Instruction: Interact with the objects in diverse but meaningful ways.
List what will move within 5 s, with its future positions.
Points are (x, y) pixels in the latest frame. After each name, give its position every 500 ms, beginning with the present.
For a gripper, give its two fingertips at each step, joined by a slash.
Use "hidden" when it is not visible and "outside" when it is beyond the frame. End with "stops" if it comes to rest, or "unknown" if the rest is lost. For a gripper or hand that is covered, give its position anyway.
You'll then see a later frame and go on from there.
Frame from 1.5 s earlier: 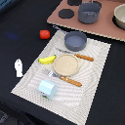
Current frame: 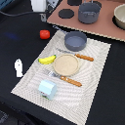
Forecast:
gripper: (45, 17)/(50, 7) (48, 23)/(49, 13) (50, 29)/(49, 19) (48, 33)/(47, 23) (45, 35)/(45, 25) (43, 34)/(43, 24) (43, 36)/(42, 26) (44, 38)/(43, 28) (45, 38)/(44, 28) (45, 39)/(44, 30) (46, 36)/(45, 31)

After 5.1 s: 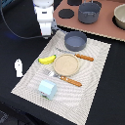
red tomato: (46, 33) (51, 22) (56, 12) (64, 7) (71, 3) (78, 1) (83, 0) (85, 3) (89, 9) (94, 10) (94, 10)
gripper: (47, 35)/(46, 30) (50, 22)/(49, 17) (59, 14)/(57, 9) (67, 4)/outside (74, 2)/outside (80, 1)/outside (84, 0)/outside (88, 3)/outside (91, 5)/outside (93, 4)/outside outside

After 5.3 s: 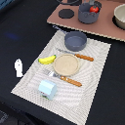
gripper: outside (88, 10)/outside (81, 21)/(85, 11) (73, 32)/(78, 21) (59, 43)/(67, 32) (51, 49)/(59, 37) (46, 55)/(51, 42) (46, 56)/(48, 43) (48, 56)/(48, 43) (48, 59)/(48, 46) (47, 62)/(48, 49)

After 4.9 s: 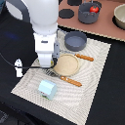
yellow toy banana: (47, 60) hidden hidden hidden (46, 58) (46, 53) (47, 44) (50, 34) (55, 29) (60, 25) (64, 23)
gripper: (47, 62)/(48, 49) (47, 64)/(48, 51) (46, 64)/(47, 55) (46, 62)/(47, 59) (47, 59)/(45, 56) (48, 55)/(45, 53) (49, 45)/(46, 43) (51, 34)/(50, 31) (57, 28)/(55, 26) (63, 24)/(61, 22) (66, 26)/(64, 23)

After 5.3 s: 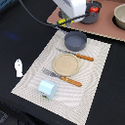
yellow toy banana: (65, 21) (67, 18) (57, 18) (49, 17) (47, 18) (46, 22) (42, 24) (41, 25) (42, 28) (44, 32) (45, 34)
gripper: (68, 22)/(66, 20) (69, 19)/(67, 17) (61, 19)/(59, 17) (51, 17)/(49, 15) (49, 19)/(47, 17) (47, 23)/(46, 21) (43, 25)/(41, 23) (43, 25)/(42, 23) (44, 28)/(42, 26) (47, 25)/(43, 20) (45, 14)/(39, 7)

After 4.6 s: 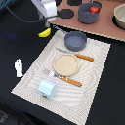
gripper: (47, 22)/(42, 16) (44, 15)/(38, 7) (34, 25)/(30, 16) (23, 35)/(27, 23) (15, 39)/(30, 29) (11, 45)/(28, 37) (11, 53)/(28, 46) (7, 62)/(24, 56) (4, 67)/(22, 61) (6, 70)/(24, 64) (7, 71)/(24, 65)

